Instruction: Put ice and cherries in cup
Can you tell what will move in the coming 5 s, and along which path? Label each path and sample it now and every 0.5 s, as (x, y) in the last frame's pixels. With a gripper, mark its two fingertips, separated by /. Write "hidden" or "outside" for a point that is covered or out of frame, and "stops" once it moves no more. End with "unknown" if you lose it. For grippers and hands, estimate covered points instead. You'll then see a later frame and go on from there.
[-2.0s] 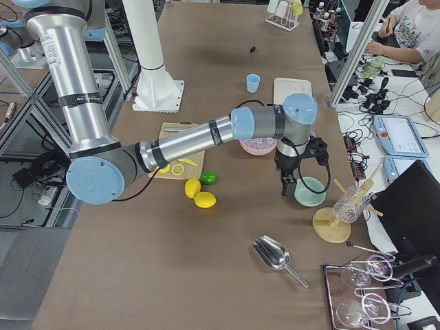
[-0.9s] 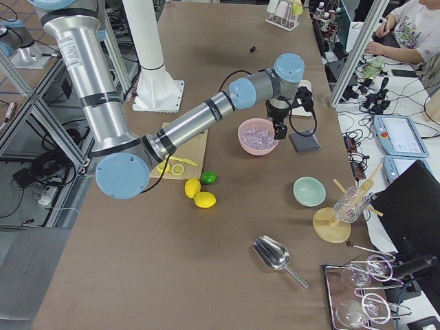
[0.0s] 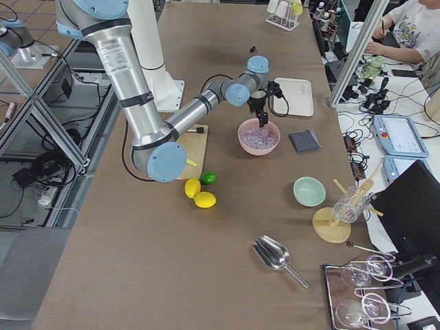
clear ice cube: (259, 141) (259, 141) (259, 141) (259, 141) (259, 141) (260, 137) (262, 130) (264, 123) (261, 100) (258, 75) (257, 72)
robot's right gripper: (253, 114)/(261, 126) (257, 126)/(264, 135) (255, 133)/(261, 142) (254, 135)/(260, 143) (255, 136)/(260, 142) (256, 138)/(259, 142) (257, 137)/(259, 140) (261, 121)/(264, 124) (256, 84)/(258, 87) (254, 67)/(256, 69) (252, 71)/(253, 73)

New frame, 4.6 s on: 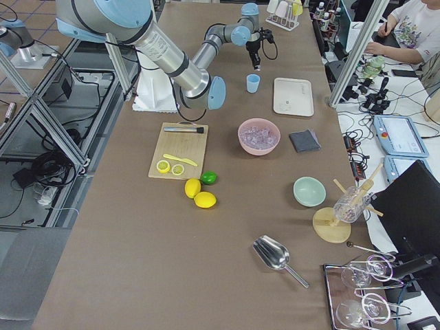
robot's right gripper: (254, 67)/(255, 69) (251, 72)/(253, 74) (252, 72)/(254, 76) (264, 74)/(271, 83) (254, 108)/(265, 117) (254, 118)/(260, 129) (257, 124)/(260, 136) (260, 130)/(263, 142) (258, 132)/(260, 144) (252, 130)/(255, 142) (250, 129)/(253, 142)

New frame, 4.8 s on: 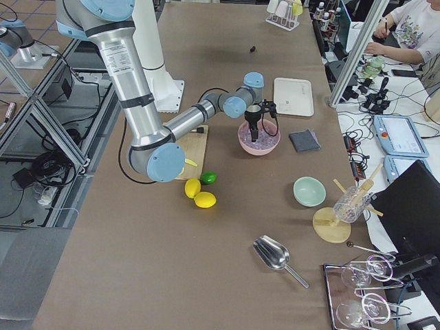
clear ice cube: (255, 142) (255, 142) (255, 142) (255, 142) (255, 142) (256, 141) (259, 125) (259, 96) (260, 78) hidden hidden
robot's right gripper: (251, 129)/(254, 141) (251, 130)/(254, 142) (254, 132)/(256, 142) (253, 133)/(255, 142) (253, 135)/(254, 142) (254, 136)/(255, 141) (258, 120)/(259, 124) (260, 87)/(260, 91) (258, 71)/(258, 75) (254, 73)/(254, 76) (253, 73)/(254, 77)

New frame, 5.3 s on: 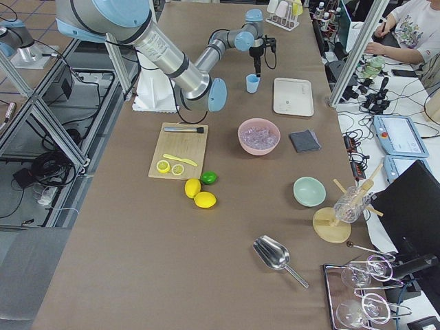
clear ice cube: (270, 140) (270, 140) (270, 140) (270, 140) (270, 140) (270, 140) (270, 140) (269, 121) (266, 96) (262, 80) (259, 76)
robot's right gripper: (257, 68)/(258, 77) (270, 82)/(274, 93) (271, 108)/(277, 118) (269, 123)/(278, 131) (266, 133)/(275, 140) (265, 134)/(274, 141) (268, 137)/(271, 140) (266, 125)/(269, 127) (266, 92)/(268, 94) (264, 75)/(265, 78) (257, 72)/(257, 75)

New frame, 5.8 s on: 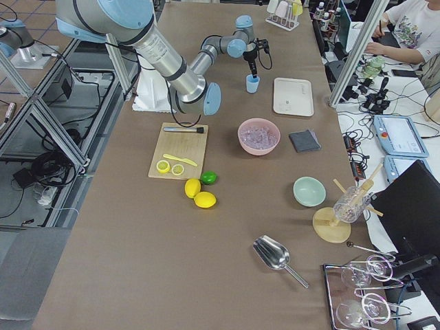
dark cherries: hidden hidden hidden (252, 49) (252, 49) (252, 48) (253, 56) (254, 64) (254, 73) hidden hidden
robot's left gripper: (261, 0)/(259, 6) (261, 21)/(259, 27) (258, 41)/(256, 47) (256, 46)/(254, 52) (254, 48)/(253, 51) (254, 48)/(253, 50) (261, 49)/(260, 50) (268, 59)/(268, 60) (257, 73)/(256, 74) (254, 76)/(254, 77) (259, 66)/(258, 72)
robot's right gripper: (254, 74)/(255, 77) (262, 70)/(265, 81) (272, 95)/(278, 108) (272, 111)/(281, 125) (270, 114)/(278, 128) (269, 112)/(277, 126) (266, 117)/(274, 131) (264, 129)/(274, 144) (269, 147)/(282, 163) (272, 152)/(285, 169) (271, 153)/(285, 169)

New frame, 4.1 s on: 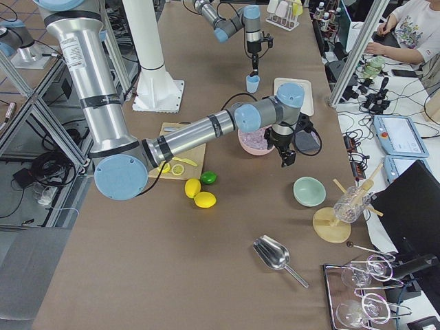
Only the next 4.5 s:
robot's left gripper: (256, 74)/(255, 76) (254, 76)/(254, 77) (260, 62)/(260, 68) (263, 25)/(263, 29) (249, 2)/(249, 6) outside/(250, 1) outside outside outside outside
robot's right gripper: (270, 149)/(283, 165) (271, 153)/(285, 169) (271, 153)/(285, 169) (272, 164)/(287, 182) (269, 174)/(284, 192) (270, 176)/(286, 195) (271, 178)/(286, 198) (270, 181)/(285, 200) stops

